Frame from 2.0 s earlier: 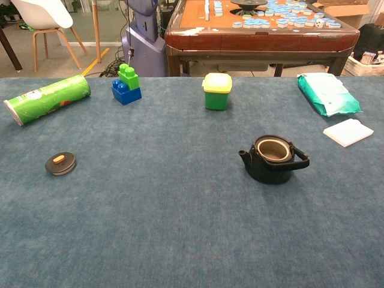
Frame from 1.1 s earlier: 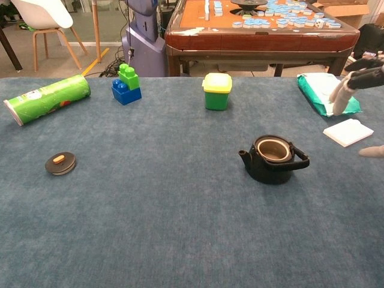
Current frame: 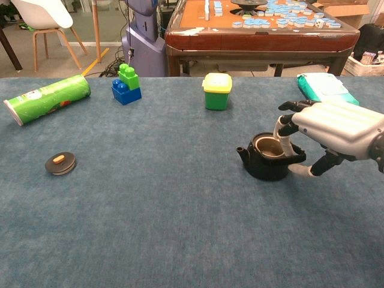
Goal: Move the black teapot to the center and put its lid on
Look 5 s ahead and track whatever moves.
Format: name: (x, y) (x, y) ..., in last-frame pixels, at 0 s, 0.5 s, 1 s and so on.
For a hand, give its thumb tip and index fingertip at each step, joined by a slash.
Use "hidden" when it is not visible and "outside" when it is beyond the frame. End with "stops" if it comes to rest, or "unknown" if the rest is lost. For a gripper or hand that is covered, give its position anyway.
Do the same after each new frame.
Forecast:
black teapot: (269, 157) (269, 159) (251, 152) (210, 130) (181, 129) (163, 134) (162, 137) (162, 138) stops
right robot hand: (289, 167)/(290, 156) (278, 148)/(287, 142) (247, 118)/(257, 116) (203, 105)/(209, 102) (170, 102)/(176, 99) (151, 106)/(158, 102) (150, 113)/(155, 107) (154, 119)/(153, 98) (173, 122)/(159, 77) (237, 110)/(221, 63) (301, 104)/(290, 59)

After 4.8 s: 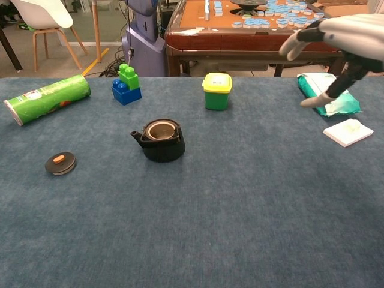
round black lid with orange knob: (61, 163) (61, 163) (61, 163) (61, 163) (61, 163) (61, 163) (61, 163) (60, 163) (57, 158) (64, 140) (95, 112)
left robot hand: outside outside outside (40, 168)/(66, 139) (49, 174)/(72, 148) (52, 176)/(73, 152) (54, 176)/(73, 153) (56, 174)/(73, 153) (53, 170)/(70, 148) (59, 151)/(77, 130) (89, 123)/(110, 101)

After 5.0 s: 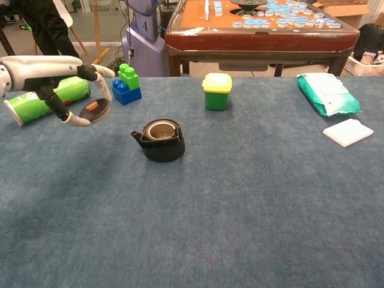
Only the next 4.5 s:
round black lid with orange knob: (95, 112) (126, 112) (143, 114) (155, 117) (158, 121) (161, 129) stops
left robot hand: (89, 123)/(110, 101) (122, 123)/(139, 102) (139, 125)/(154, 105) (152, 127)/(167, 109) (154, 131)/(169, 113) (154, 131)/(175, 105) (152, 119)/(173, 86) (95, 86)/(103, 55) outside outside

